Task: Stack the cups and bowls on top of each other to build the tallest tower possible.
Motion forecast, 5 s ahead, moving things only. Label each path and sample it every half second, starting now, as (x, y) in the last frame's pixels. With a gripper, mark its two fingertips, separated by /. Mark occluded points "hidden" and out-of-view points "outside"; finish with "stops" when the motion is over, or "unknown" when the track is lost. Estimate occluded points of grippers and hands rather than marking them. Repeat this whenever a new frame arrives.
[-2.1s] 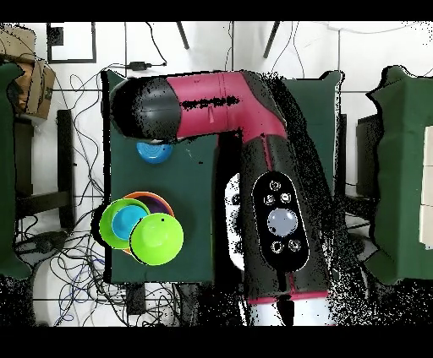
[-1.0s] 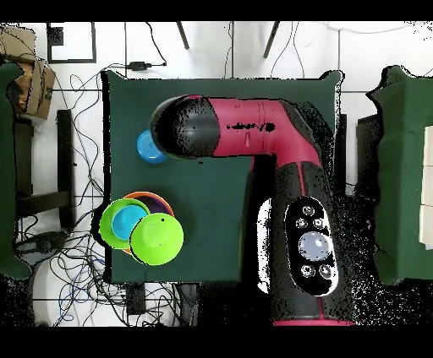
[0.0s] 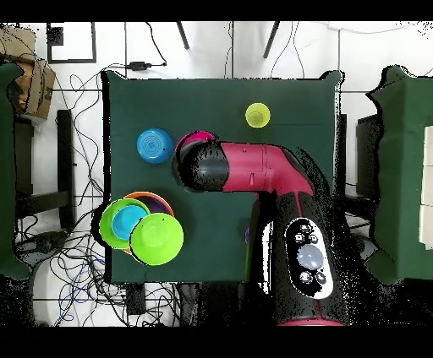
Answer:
pink bowl: (197, 151) (199, 153) (197, 161) (193, 179) (185, 188) (173, 192) (168, 193) (170, 195) (165, 197) (169, 197) (262, 201)
gripper: (217, 153)/(217, 153) (220, 155)/(220, 155) (218, 167)/(218, 167) (212, 183)/(212, 183) (205, 195)/(205, 195) (188, 196)/(188, 196) (187, 198)/(187, 198) (190, 200)/(190, 200) (182, 202)/(182, 202) (166, 196)/(178, 201) (164, 191)/(178, 198)

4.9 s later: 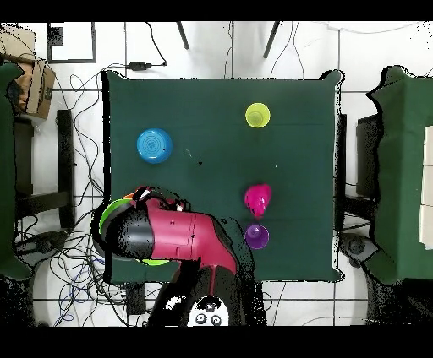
pink bowl: (258, 200) (279, 206) (285, 204) (278, 195) stops
gripper: (165, 191)/(179, 197) (163, 194)/(177, 201) (162, 195)/(175, 201) (180, 186)/(193, 194) (223, 179)/(234, 189) (289, 198)/(299, 210) (313, 216)/(323, 226) (316, 213)/(326, 223) (312, 199)/(323, 208) (292, 179)/(303, 187) (272, 170)/(284, 177)

